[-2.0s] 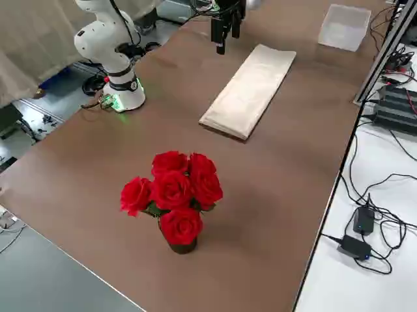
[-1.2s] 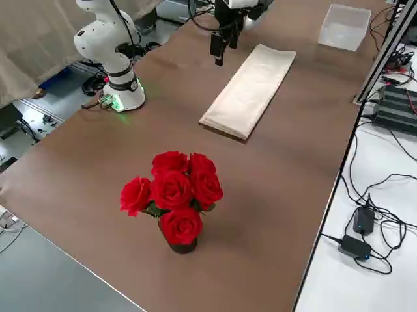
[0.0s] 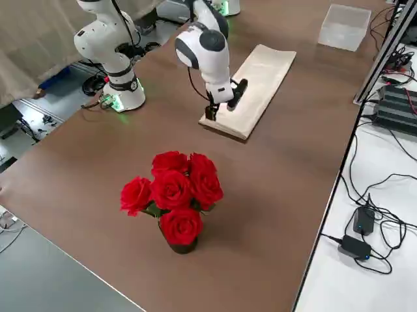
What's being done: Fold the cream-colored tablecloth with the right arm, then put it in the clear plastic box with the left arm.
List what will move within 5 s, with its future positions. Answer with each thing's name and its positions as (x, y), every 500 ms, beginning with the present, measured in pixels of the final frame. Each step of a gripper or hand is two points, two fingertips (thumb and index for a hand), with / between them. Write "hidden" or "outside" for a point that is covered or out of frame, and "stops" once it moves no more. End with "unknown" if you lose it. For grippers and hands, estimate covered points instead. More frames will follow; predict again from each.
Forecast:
cream-colored tablecloth: (249, 91) (249, 91) (249, 91) (249, 91) (249, 91) (249, 91) (249, 91) (250, 90) (252, 86) (255, 83) (255, 73)
robot's right gripper: (214, 119)/(224, 103) (213, 135)/(222, 118) (216, 135)/(224, 119) (219, 136)/(227, 120) (221, 133)/(228, 119) (222, 134)/(227, 124) (224, 132)/(226, 127) (225, 129)/(226, 128) (231, 123)/(231, 123) (235, 109)/(235, 108) (240, 73)/(240, 72)

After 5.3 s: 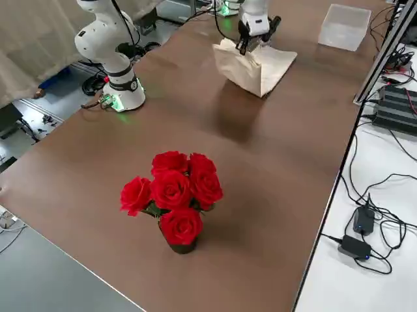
cream-colored tablecloth: (255, 68) (254, 60) (255, 55) (258, 53) (261, 52) (264, 52) (265, 55) (266, 59) (267, 63) stops
robot's right gripper: (242, 53)/(243, 53) (248, 39)/(248, 38) (256, 26)/(256, 26) (264, 25)/(265, 24) (271, 17)/(271, 16) (273, 17)/(273, 17) (275, 26)/(275, 25) (274, 30)/(275, 29) (274, 33)/(277, 30) (273, 35)/(281, 25) (275, 42)/(286, 28)

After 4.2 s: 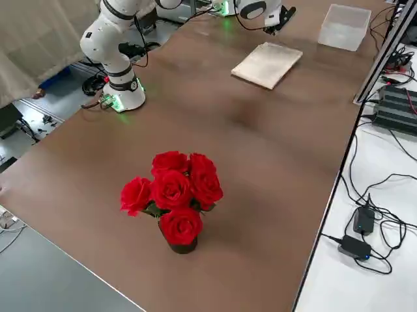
robot's left gripper: outside outside outside (304, 27)/(311, 27) (301, 41)/(308, 41) (291, 46)/(295, 47) (286, 44)/(289, 44) (282, 49)/(285, 48) (281, 53)/(284, 52) stops
robot's right gripper: (273, 35)/(280, 27) (273, 39)/(283, 26) (275, 44)/(285, 31) (275, 56)/(286, 43) (257, 60)/(272, 47) (230, 67)/(247, 53) (224, 70)/(242, 56) (226, 64)/(243, 51) stops

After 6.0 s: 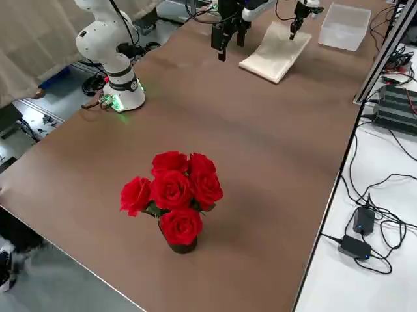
cream-colored tablecloth: (276, 53) (274, 53) (273, 54) (272, 55) (267, 58) (263, 60) (262, 61) (261, 62) stops
hand on the right: outside outside outside (73, 4)/(79, 8) outside outside outside outside outside (150, 2)/(157, 3) outside
robot's left gripper: (291, 38)/(292, 38) (296, 32)/(296, 32) (288, 39)/(288, 39) (277, 43)/(278, 43) (270, 53)/(270, 53) (261, 59)/(262, 58) (257, 65)/(258, 64) (252, 68)/(255, 66) (247, 68)/(257, 62) (243, 66)/(253, 60) (248, 55)/(258, 49)

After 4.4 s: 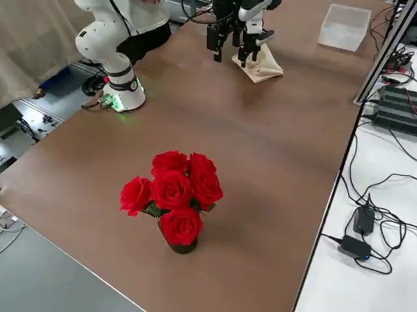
hand on the left: outside outside (96, 16)/(99, 23) (88, 32)/(88, 38) (79, 46)/(77, 53) (79, 43)/(76, 51) (78, 40)/(76, 48) (79, 42)/(77, 50) (80, 45)/(78, 52) (81, 46)/(79, 54) (82, 48)/(79, 56)
robot's left gripper: (244, 67)/(253, 61) (246, 57)/(256, 51) (267, 44)/(277, 39) (269, 35)/(281, 34) (261, 43)/(275, 46) (269, 44)/(282, 49) (278, 44)/(290, 50) (280, 49)/(290, 56) (273, 52)/(282, 59) (267, 55)/(275, 62) (265, 56)/(272, 63)
robot's right gripper: (219, 60)/(235, 47) (218, 60)/(235, 47) (218, 61)/(235, 47) (218, 61)/(234, 47) (215, 63)/(231, 49) (192, 55)/(211, 40) (193, 50)/(212, 35) (207, 43)/(222, 28) stops

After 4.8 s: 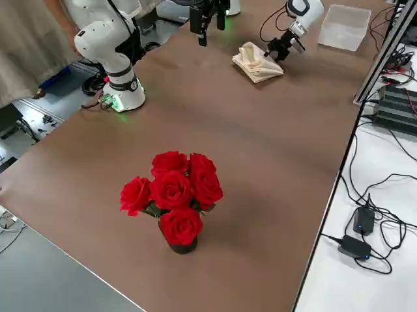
cream-colored tablecloth: (257, 63) (256, 64) (255, 65) (253, 66) (255, 66) (260, 61) (269, 45) (280, 24) (294, 14) (308, 6) (317, 2)
hand on the left: (81, 47)/(79, 55) (83, 50)/(80, 57) (84, 52)/(82, 60) (86, 55)/(83, 62) (85, 51)/(83, 58) stops
robot's left gripper: (265, 56)/(273, 63) (264, 57)/(270, 64) (262, 59)/(267, 64) (262, 62)/(263, 63) (263, 61)/(264, 62) (267, 53)/(268, 54) (274, 32)/(274, 34) (286, 11)/(287, 13) outside outside outside
robot's right gripper: (204, 45)/(220, 30) (204, 45)/(220, 30) (204, 44)/(221, 30) (206, 44)/(222, 29) (219, 38)/(233, 24) stops

